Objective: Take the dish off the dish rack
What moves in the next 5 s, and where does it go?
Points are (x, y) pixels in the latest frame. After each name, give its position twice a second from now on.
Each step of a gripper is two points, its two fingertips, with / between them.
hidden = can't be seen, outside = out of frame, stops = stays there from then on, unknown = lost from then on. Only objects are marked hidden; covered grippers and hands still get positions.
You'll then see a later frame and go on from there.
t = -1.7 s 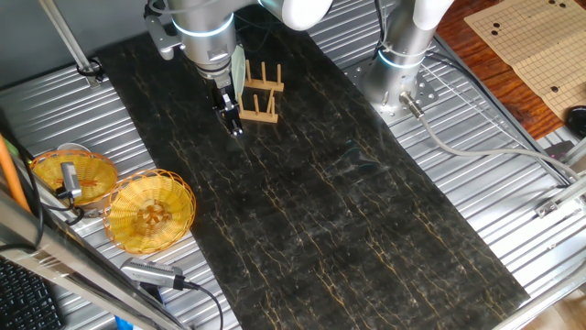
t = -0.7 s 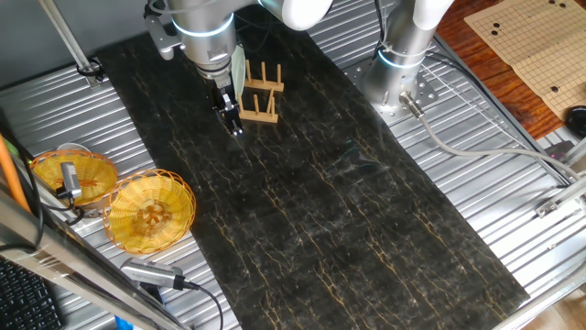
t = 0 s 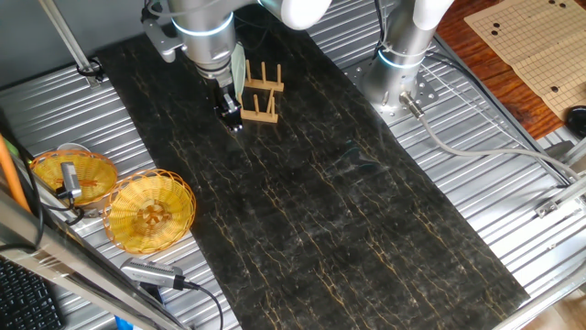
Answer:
gripper: (234, 132)/(217, 110) (229, 126)/(222, 118) (222, 119)/(222, 119) (217, 102)/(217, 102) (219, 79)/(213, 77) (228, 69)/(208, 63) (233, 70)/(213, 63) (235, 69)/(221, 64) (233, 67)/(227, 65) stops

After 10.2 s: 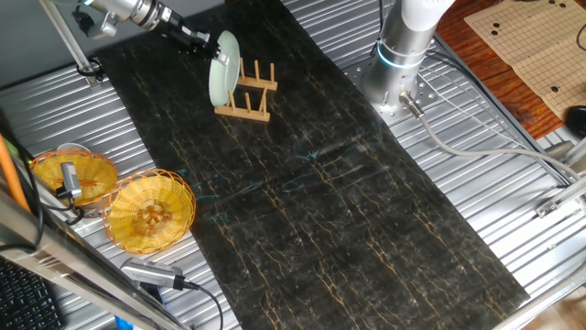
pale green plate: (224, 69) (230, 62) (237, 55) (241, 50) (237, 56) (232, 81) (230, 112) (227, 134) (220, 144) (212, 151) (204, 158)
gripper: (226, 62)/(225, 62) (231, 55)/(230, 55) (235, 49)/(234, 49) (243, 44)/(242, 44) (238, 49)/(237, 49) (235, 74)/(234, 74) (235, 109)/(233, 109) (237, 134)/(235, 133) (236, 140)/(234, 139) (231, 146)/(229, 146) (225, 153)/(223, 153)

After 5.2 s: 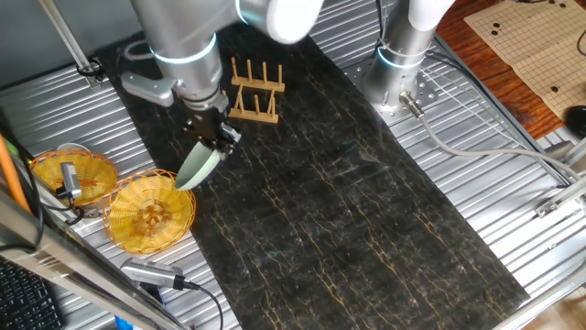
pale green plate: (201, 160) (195, 165) (190, 170) (185, 175) (179, 178) (180, 177) (178, 176) (174, 178) (162, 189) (152, 196) (147, 202)
gripper: (222, 156)/(220, 155) (218, 161)/(216, 161) (214, 167)/(212, 166) (208, 171)/(206, 170) (204, 173)/(202, 173) (205, 173)/(203, 172) (205, 172)/(203, 171) (203, 174)/(201, 173) (190, 183)/(188, 183) (179, 192)/(177, 191) (174, 198)/(172, 198)

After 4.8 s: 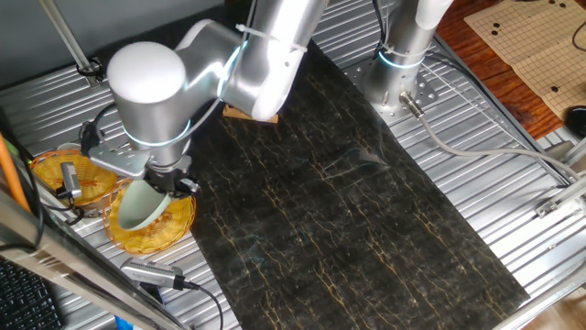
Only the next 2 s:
gripper: (174, 198)/(172, 198) (174, 200)/(172, 199) (179, 201)/(167, 197) (189, 192)/(168, 182) (200, 165)/(196, 163)

